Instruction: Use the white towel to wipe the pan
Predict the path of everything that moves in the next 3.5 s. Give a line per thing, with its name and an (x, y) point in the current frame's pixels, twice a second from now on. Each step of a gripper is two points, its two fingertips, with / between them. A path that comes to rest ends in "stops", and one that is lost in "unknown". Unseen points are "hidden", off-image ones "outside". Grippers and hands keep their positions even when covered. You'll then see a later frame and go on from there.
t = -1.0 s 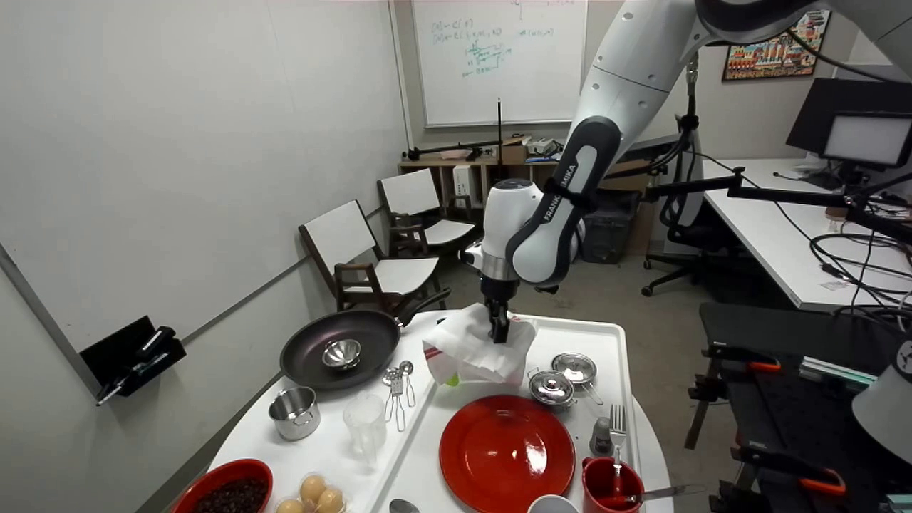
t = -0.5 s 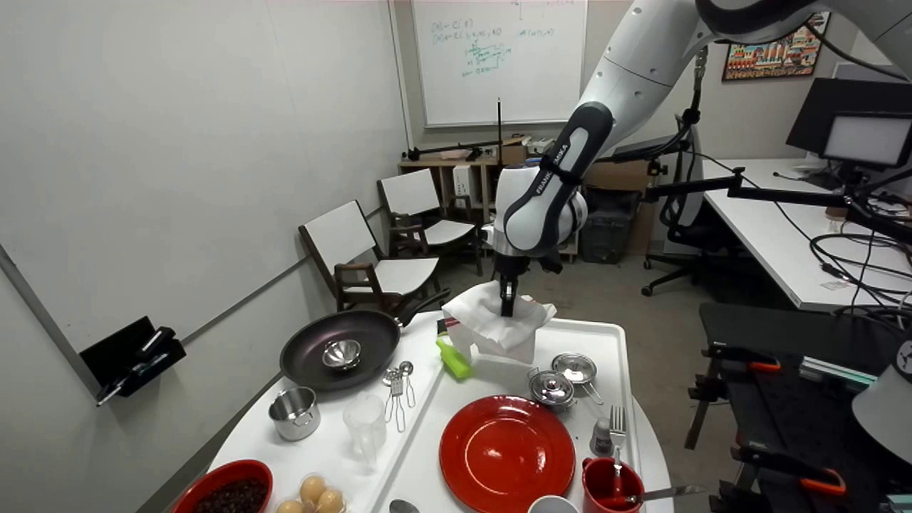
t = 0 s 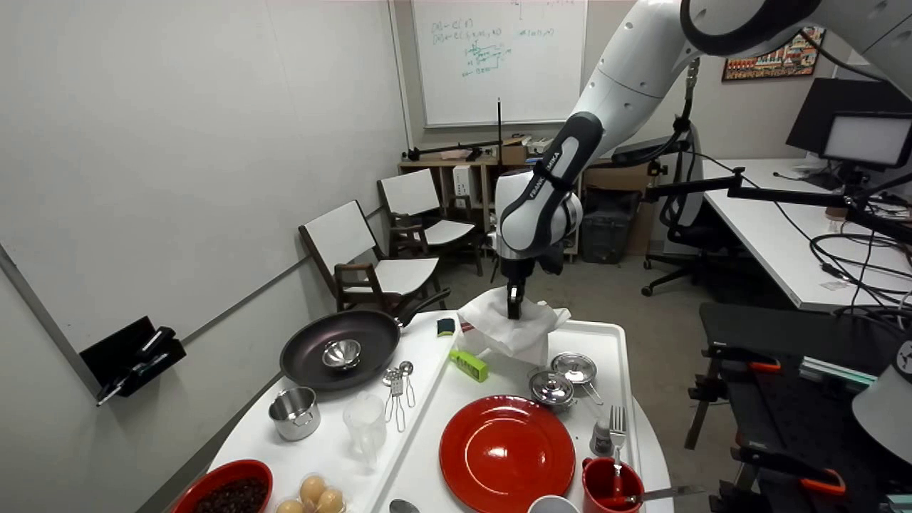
white towel with red stripes: (512, 326) (515, 328) (519, 331) (513, 343) stops
gripper: (517, 316)/(516, 320) (524, 325)/(523, 329) (524, 322)/(523, 325) (526, 315)/(520, 326) (525, 309)/(516, 326) (523, 308)/(514, 326) (520, 315)/(514, 336) (531, 327)/(529, 350)

